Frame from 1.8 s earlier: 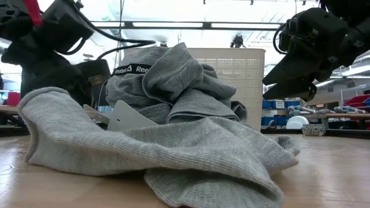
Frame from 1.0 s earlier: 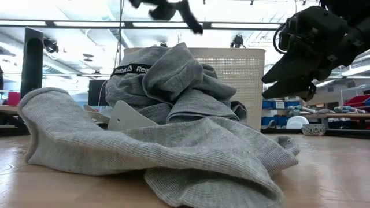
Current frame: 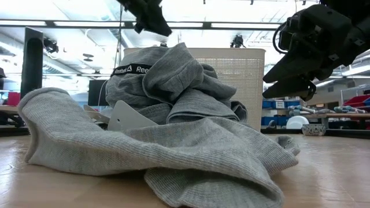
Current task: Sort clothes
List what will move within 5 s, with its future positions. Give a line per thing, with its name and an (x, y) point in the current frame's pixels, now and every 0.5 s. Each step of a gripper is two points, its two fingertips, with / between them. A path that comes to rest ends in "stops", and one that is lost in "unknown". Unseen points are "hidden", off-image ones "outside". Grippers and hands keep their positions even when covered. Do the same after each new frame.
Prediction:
gray Reebok underwear bundle: (175, 91) (175, 91) (175, 91) (175, 91) (173, 90) (191, 77) (195, 67) (198, 67) (211, 72) (224, 76) (230, 82)
robot's left gripper: (168, 35)/(170, 33) (165, 31)/(166, 27) (143, 10)/(144, 4) (117, 34)/(118, 29) (109, 51)/(110, 47) (107, 56)/(109, 53) (108, 56)/(109, 54) (108, 74)/(108, 70) (111, 76)/(110, 73) stops
robot's right gripper: (263, 91)/(262, 103) (263, 93)/(262, 105) (243, 125)/(243, 126) (211, 141)/(213, 138) (210, 120)/(210, 119) outside outside outside outside outside (220, 43)/(220, 44)

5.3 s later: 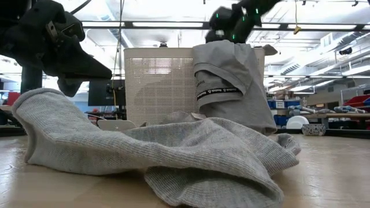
gray Reebok underwear bundle: (231, 86) (230, 88) (230, 88) (230, 88) (221, 85) (212, 81) (206, 82) (206, 88) (205, 95) stops
robot's left gripper: (111, 76)/(111, 74) (112, 70)/(112, 68) (113, 67)/(112, 64) (113, 67)/(112, 65) (113, 67)/(112, 65) (113, 67)/(112, 65) (113, 67)/(113, 64) (113, 67)/(113, 65) (113, 67)/(113, 64) (113, 68)/(112, 65) (114, 72)/(113, 70)
robot's right gripper: (211, 81)/(214, 83) (209, 88)/(215, 93) (225, 19)/(227, 27) (275, 40)/(276, 47) (262, 104)/(267, 107) (227, 110)/(233, 109) (190, 35)/(191, 35) (191, 44)/(192, 45) (192, 73)/(198, 77) (212, 18)/(217, 27) (243, 18)/(243, 27)

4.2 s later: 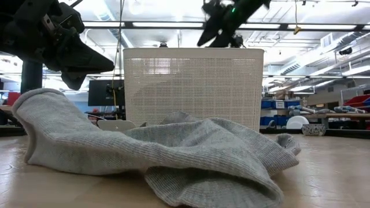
small gray garment: (177, 124) (177, 124) (177, 124) (176, 115) (172, 71) (168, 27) (169, 16) (176, 72) (176, 78) stops
robot's right gripper: (197, 51)/(204, 58) (228, 6)/(231, 16) (233, 47)/(232, 53) (186, 118)/(192, 116) (163, 143)/(167, 141) (162, 55)/(162, 55) outside (169, 69)/(170, 70) (179, 38)/(185, 43) outside/(186, 3) (195, 75)/(187, 90)

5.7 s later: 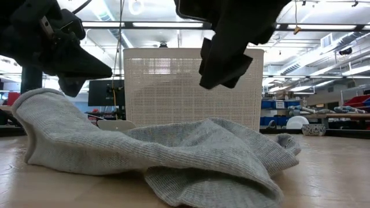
gray ribbed socks: (158, 150) (158, 150) (152, 103) (155, 51) (181, 26) (186, 67) (182, 70) stops
robot's left gripper: (111, 74)/(111, 72) (109, 79)/(108, 76) (102, 77)/(101, 74) (103, 73)/(102, 70) (104, 79)/(103, 76) (106, 84)/(105, 82) (115, 73)/(115, 71) (132, 78)/(132, 76) (112, 66)/(111, 64) (96, 57)/(95, 56) (95, 55)/(93, 53)
robot's right gripper: (215, 81)/(207, 102) (207, 96)/(200, 108) (163, 176)/(165, 170) outside (185, 3)/(185, 3) (192, 49)/(194, 50) (239, 43)/(240, 46) (283, 32)/(283, 37) (274, 50)/(273, 57) (274, 51)/(271, 59) (273, 47)/(271, 55)

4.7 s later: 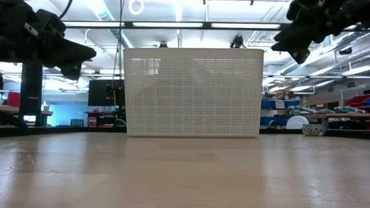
robot's right gripper: (274, 47)/(271, 55) (270, 51)/(269, 57) (271, 72)/(269, 77) (282, 68)/(280, 74) (284, 72)/(282, 76) (281, 107)/(282, 108) stops

